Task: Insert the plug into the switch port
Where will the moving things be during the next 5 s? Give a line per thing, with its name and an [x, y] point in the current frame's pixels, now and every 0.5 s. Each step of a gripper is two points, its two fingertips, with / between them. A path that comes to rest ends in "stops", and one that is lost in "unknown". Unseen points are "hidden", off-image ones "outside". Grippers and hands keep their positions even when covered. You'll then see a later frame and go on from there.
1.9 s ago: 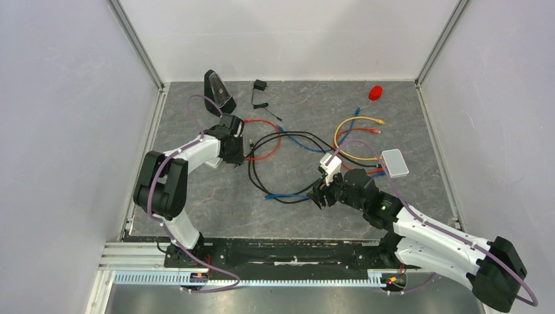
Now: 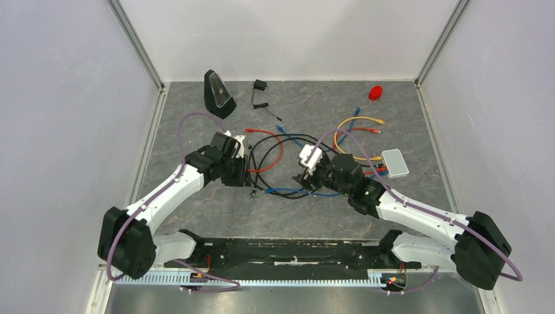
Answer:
short red ethernet cable: [267, 150] [267, 150] [266, 151] [264, 145] [263, 142] [266, 146] [268, 148] [268, 148] [268, 149] [268, 158] [266, 164]
robot's left gripper: [245, 184]/[250, 184] [252, 188]/[258, 188] [255, 188]/[255, 188] [253, 179]/[253, 179] [258, 172]/[258, 172] [261, 182]/[261, 182] [255, 180]/[255, 180] [251, 179]/[251, 179] [252, 178]/[252, 178] [247, 173]/[249, 174] [237, 164]/[249, 165]
robot's right gripper: [293, 176]/[303, 159] [300, 170]/[313, 153] [309, 163]/[325, 148] [308, 160]/[325, 144] [290, 171]/[298, 149] [276, 193]/[275, 174] [279, 167]/[285, 148] [309, 154]/[320, 138] [300, 135]/[303, 130] [304, 125]/[304, 125] [328, 85]/[328, 85]

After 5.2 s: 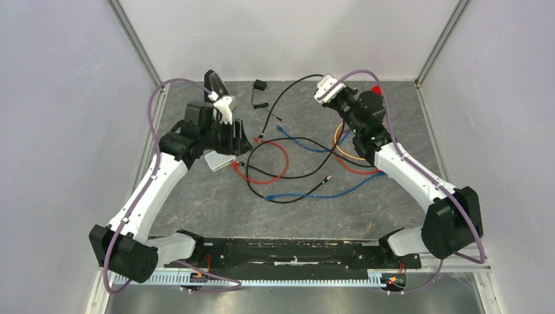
long black ethernet cable: [297, 153] [301, 147] [303, 152] [304, 156] [305, 159] [306, 161] [306, 161] [306, 162] [308, 163] stops
robot's left gripper: [239, 145]/[251, 147] [244, 124]/[253, 129] [248, 130]/[257, 136] [200, 148]/[212, 143] [214, 149]/[223, 145] [216, 146]/[224, 142] [215, 151]/[224, 147] [218, 154]/[226, 149] [227, 156]/[234, 151] [240, 156]/[246, 151] [249, 153]/[249, 153]
robot's right gripper: [328, 77]/[329, 77] [341, 35]/[341, 35] [338, 94]/[338, 94] [353, 126]/[358, 124] [286, 137]/[294, 132] [248, 162]/[253, 157] [245, 158]/[251, 152] [251, 162]/[254, 158] [256, 165]/[256, 165] [250, 159]/[250, 158] [252, 158]/[257, 152]

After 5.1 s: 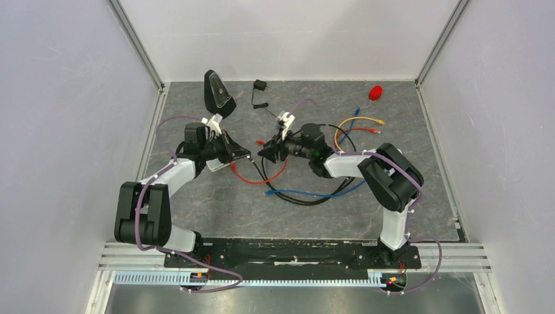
small white network switch: [220, 158] [220, 158] [220, 158] [219, 159] [219, 159] [219, 161] [221, 164] [223, 168] stops
short red ethernet cable: [263, 166] [262, 167] [262, 168] [262, 169] [262, 169] [263, 169] [266, 171] [268, 173] [272, 174] stops
robot's left gripper: [249, 153]/[249, 153] [252, 150]/[252, 150] [253, 150]/[253, 150] [254, 149]/[254, 149] [211, 132]/[218, 128] [198, 154]/[202, 151] [205, 164]/[208, 161] [208, 166]/[209, 165] [212, 172]/[213, 170] [206, 161]/[207, 160] [211, 166]/[212, 164]
robot's right gripper: [258, 153]/[263, 147] [258, 160]/[259, 155] [254, 158]/[254, 155] [253, 160]/[253, 159] [259, 147]/[259, 147] [240, 160]/[240, 160] [231, 176]/[232, 175] [238, 178]/[238, 177] [245, 178]/[245, 177] [249, 181]/[249, 181] [250, 179]/[250, 178]

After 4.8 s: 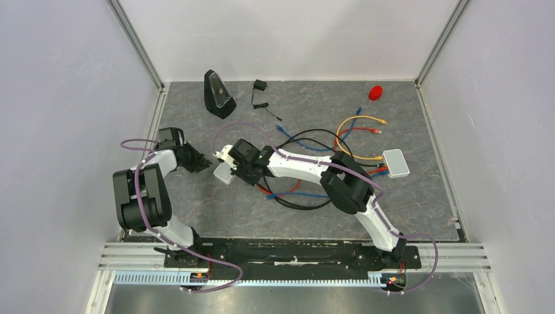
robot's left gripper: [209, 164]/[210, 163] [214, 167]/[215, 165] [216, 171]/[217, 169] [216, 171]/[217, 170] [217, 172]/[217, 171] [218, 172]/[219, 171] [219, 173]/[219, 172] [220, 174]/[220, 173] stops

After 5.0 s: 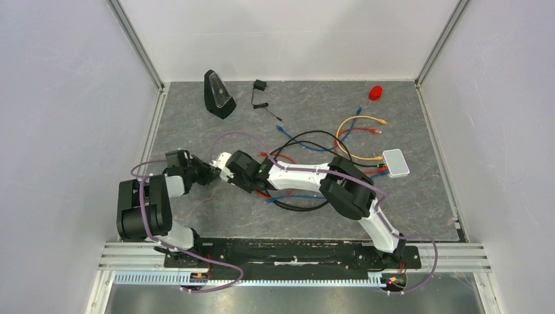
small white network switch: [230, 169] [230, 168] [230, 166] [231, 165] [231, 165] [227, 170] [226, 172] [226, 172] [226, 174] [223, 179] [221, 184]
robot's left gripper: [224, 170]/[224, 170] [225, 166]/[225, 166] [210, 163]/[212, 161] [212, 165]/[214, 163] [213, 166]/[215, 164] [216, 167]/[218, 165] [222, 180]/[224, 178] [223, 180]/[225, 178] [226, 181]/[228, 179] [224, 174]/[226, 172] [218, 171]/[221, 169]
robot's right gripper: [245, 182]/[246, 182] [247, 180]/[248, 179] [244, 181]/[248, 173] [251, 185]/[254, 178] [255, 191]/[259, 185] [255, 187]/[255, 187] [253, 191]/[256, 186] [250, 192]/[253, 187] [251, 193]/[253, 190] [251, 198]/[251, 198] [253, 195]/[253, 195]

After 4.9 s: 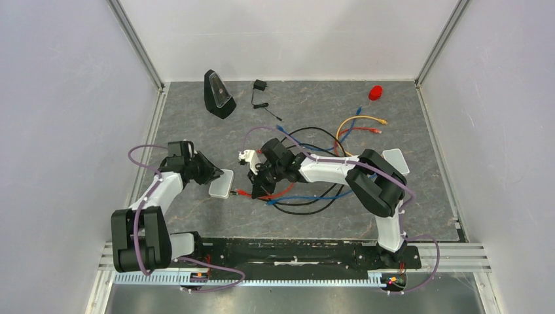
short red ethernet cable: [271, 175] [269, 167] [267, 164] [266, 163] stops
robot's left gripper: [220, 174]/[222, 172] [212, 168]/[215, 165] [213, 176]/[215, 173] [212, 178]/[215, 176] [214, 179]/[218, 176] [216, 178]/[219, 176] [216, 178]/[219, 176] [219, 179]/[222, 176] [204, 177]/[209, 173] [208, 180]/[208, 180] [211, 179]/[211, 179]
robot's right gripper: [253, 196]/[253, 196] [252, 182]/[252, 181] [255, 187]/[255, 186] [251, 189]/[251, 189] [251, 187]/[250, 187] [250, 187]/[250, 187] [250, 186]/[250, 186] [249, 187]/[249, 186] [247, 185]/[247, 185] stops

